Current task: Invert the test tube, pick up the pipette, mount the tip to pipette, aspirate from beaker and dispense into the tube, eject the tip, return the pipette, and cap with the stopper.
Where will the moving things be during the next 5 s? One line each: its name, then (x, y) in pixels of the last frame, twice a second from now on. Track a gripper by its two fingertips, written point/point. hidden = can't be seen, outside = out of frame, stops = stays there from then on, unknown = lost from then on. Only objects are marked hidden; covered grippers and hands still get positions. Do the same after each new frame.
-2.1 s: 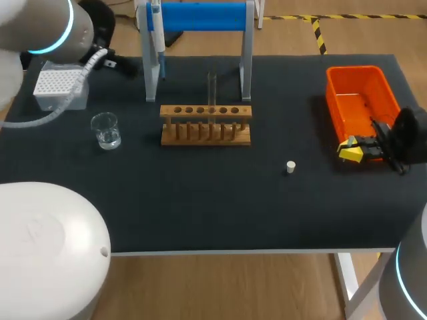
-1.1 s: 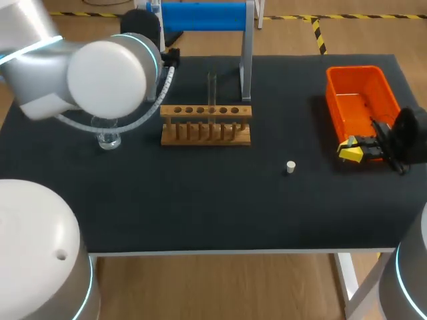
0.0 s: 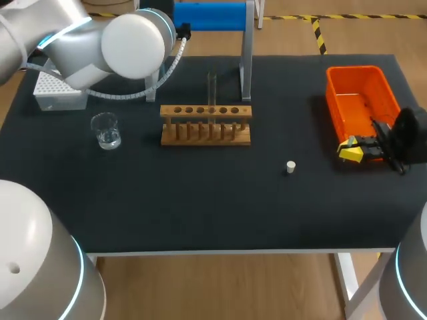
white and blue pipette: hidden hidden hidden (158, 34) (158, 34) (158, 34) (158, 34) (158, 34) (159, 34) (160, 33) (159, 25)
robot's left gripper: (148, 22)/(181, 25) (153, 19)/(181, 21) (155, 21)/(175, 22) (152, 20)/(172, 20) (149, 18)/(170, 18) (149, 17)/(169, 16) (153, 19)/(165, 18) (152, 19)/(164, 18) (154, 19)/(166, 18) (155, 19)/(163, 18) (153, 11)/(162, 10)

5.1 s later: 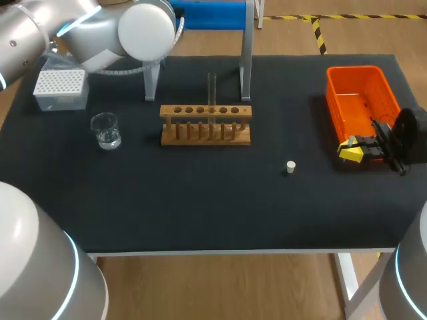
white and blue pipette: (158, 22) (155, 8) (136, 0) (128, 0) (127, 0) (116, 0) (114, 1) (130, 5) (142, 13) (147, 15) (179, 31)
robot's left gripper: (153, 6)/(161, 6) outside outside outside outside outside outside outside outside outside (185, 12)/(190, 19)

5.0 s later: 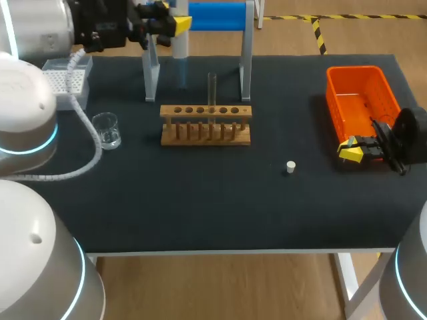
white and blue pipette: (179, 31) (201, 30) (219, 29) (225, 29) (227, 27) (233, 27) (238, 29) stops
robot's left gripper: (185, 12)/(190, 19) (211, 9)/(216, 16) (226, 9)/(232, 15) (232, 8)/(237, 13) (232, 3)/(237, 9) (239, 7)/(245, 14) (244, 8)/(250, 14) stops

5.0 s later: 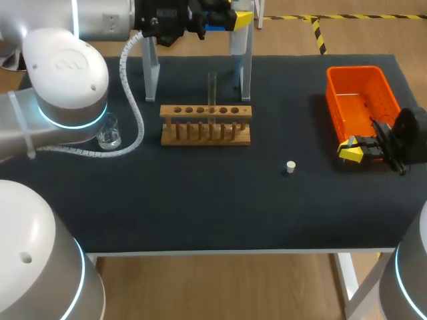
translucent blue pipette tip: (348, 147) (348, 147) (319, 132) (289, 118) (266, 108) (254, 105) (242, 102) (234, 100) (233, 100) stops
robot's right gripper: (338, 152)/(337, 150) (338, 152)/(337, 150) (309, 138)/(308, 136) (275, 119)/(274, 117) (253, 112)/(252, 111) (239, 111)/(238, 109) (229, 106)/(229, 105) (224, 102)/(223, 100) stops

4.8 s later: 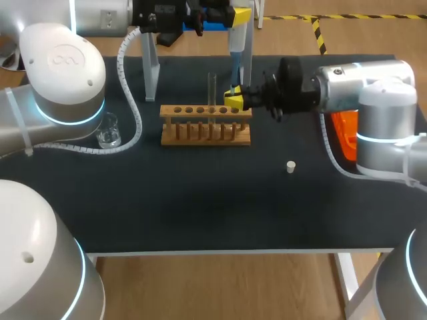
robot's right gripper: (222, 100)/(222, 98) (221, 101)/(221, 99) (220, 97)/(220, 95) (221, 103)/(221, 101) (220, 99)/(220, 98) (221, 102)/(221, 100) (222, 102)/(222, 100) (221, 97)/(221, 95) (220, 95)/(220, 93) (221, 90)/(220, 88) (221, 89)/(220, 85)

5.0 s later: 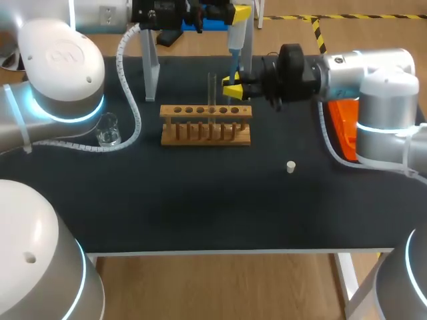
white and blue pipette: (237, 22) (237, 25) (237, 26) (215, 24) (179, 19) (145, 18) (125, 29) (105, 40) (88, 49) stops
translucent blue pipette tip: (231, 91) (231, 94) (231, 95) (212, 90) (180, 81) (151, 77) (134, 88) (117, 99) (104, 108) stops
robot's left gripper: (246, 1)/(250, 8) (246, 5)/(250, 12) (246, 5)/(250, 12) (246, 5)/(250, 12) outside/(212, 6) outside/(145, 2) (102, 6)/(106, 12) (91, 24)/(95, 30) (91, 38)/(95, 44) stops
robot's right gripper: (221, 89)/(220, 85) (235, 124)/(228, 100) (255, 144)/(246, 115) stops

